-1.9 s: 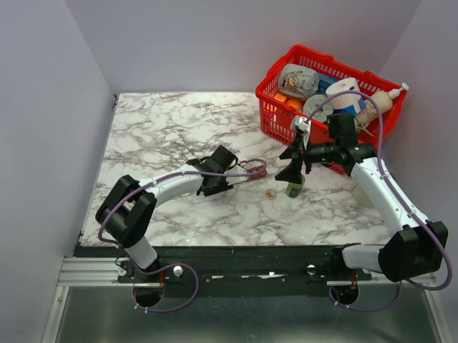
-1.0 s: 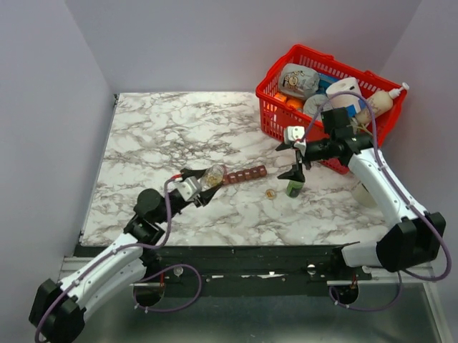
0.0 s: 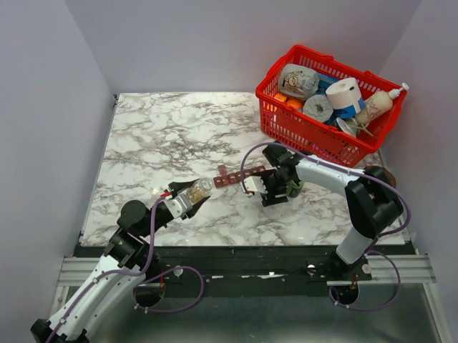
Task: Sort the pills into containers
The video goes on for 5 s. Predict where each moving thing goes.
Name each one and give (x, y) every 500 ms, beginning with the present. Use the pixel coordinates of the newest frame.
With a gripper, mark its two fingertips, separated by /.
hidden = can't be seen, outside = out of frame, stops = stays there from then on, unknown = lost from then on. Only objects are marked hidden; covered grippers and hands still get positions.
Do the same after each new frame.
clear pill bottle: (199, 190) (200, 190) (210, 195) (221, 198) (227, 199) (228, 199) (227, 198) (222, 191) (216, 182) (218, 184) (226, 196)
small amber bottle cap: hidden hidden (253, 174) (247, 183) (240, 189) (237, 191) (235, 188) (227, 183) (221, 173) (224, 175) (234, 189)
robot's left gripper: (202, 181)/(211, 195) (202, 181)/(211, 195) (212, 189)/(219, 204) (227, 193)/(231, 208) (233, 197)/(235, 212) (234, 199)/(236, 214) (233, 196)/(237, 209) (224, 189)/(231, 202) (218, 176)/(227, 188) (220, 181)/(227, 195) (231, 194)/(234, 209)
robot's right gripper: (272, 204)/(264, 186) (274, 204)/(269, 191) (261, 193)/(258, 184) (248, 190)/(243, 180) (240, 196)/(235, 186) (237, 199)/(232, 189) (236, 195)/(231, 184) (227, 190)/(227, 181) (217, 193)/(223, 176) (237, 191)/(230, 162) (246, 208)/(228, 185)

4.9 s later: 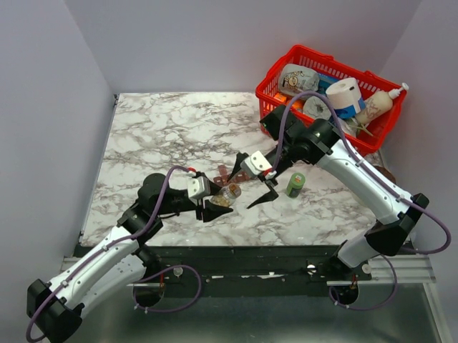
clear pill bottle: (226, 196) (227, 197) (222, 186) (220, 181) (229, 194) (229, 195) (225, 179) (227, 182) (232, 194) stops
small amber bottle cap: (234, 189) (235, 189) (228, 177) (225, 173) (236, 187) (237, 188) (231, 172) (233, 175) (239, 188) (240, 190) (237, 187)
robot's left gripper: (231, 193)/(234, 209) (232, 193)/(235, 208) (221, 174)/(230, 186) (223, 177)/(230, 191) (236, 196)/(238, 211) (237, 197)/(238, 212) (228, 174)/(236, 185) (228, 178)/(234, 192) (239, 195)/(239, 210) (238, 197)/(238, 211) (235, 192)/(236, 207)
robot's right gripper: (247, 208)/(228, 183) (235, 198)/(229, 187) (222, 176)/(224, 168) (229, 166)/(229, 140) (251, 209)/(232, 184) (240, 200)/(233, 190) (227, 177)/(230, 168) (244, 185)/(235, 155) (246, 213)/(228, 190) (242, 205)/(230, 189) (235, 198)/(230, 185)

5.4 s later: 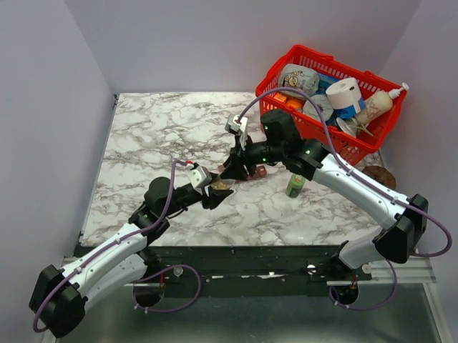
clear pill bottle: (222, 183) (227, 187) (232, 192) (233, 192) (230, 189) (231, 189) (252, 191) hidden (272, 189) stops
small amber bottle cap: (228, 175) (236, 181) (242, 187) (242, 187) (241, 182) (243, 182) hidden hidden (273, 184) stops
robot's left gripper: (225, 176)/(233, 188) (228, 177)/(234, 192) (237, 192)/(239, 207) (238, 191)/(240, 206) (234, 187)/(238, 201) (231, 182)/(237, 200) (212, 173)/(225, 196) (206, 178)/(219, 201) (205, 181)/(218, 199) (192, 165)/(208, 167) (205, 157)/(213, 156)
robot's right gripper: (221, 176)/(224, 167) (239, 194)/(227, 163) (250, 209)/(234, 186) (241, 197)/(234, 185) (238, 194)/(234, 182) (236, 192)/(234, 181) (259, 190)/(261, 180) (273, 193)/(276, 182) (260, 184)/(265, 162) (244, 186)/(242, 166) (249, 184)/(243, 165)

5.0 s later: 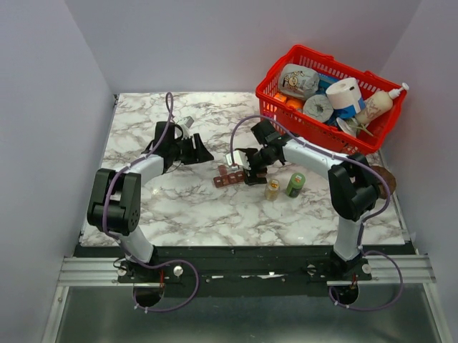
robot's left gripper: (204, 158)/(213, 157) (212, 157)/(213, 156) (218, 162)/(219, 162) (222, 164)/(223, 164) (223, 168)/(224, 168) (225, 173)/(226, 173) (226, 170)/(226, 170) (225, 170)/(225, 170) (224, 171)/(225, 171) (199, 146)/(207, 146) (155, 136)/(179, 137)
robot's right gripper: (249, 184)/(243, 165) (251, 183)/(246, 165) (253, 180)/(249, 167) (252, 177)/(249, 167) (252, 175)/(249, 166) (251, 174)/(249, 165) (251, 174)/(248, 164) (251, 173)/(248, 164) (251, 173)/(249, 164) (251, 175)/(247, 156) (248, 143)/(254, 117)

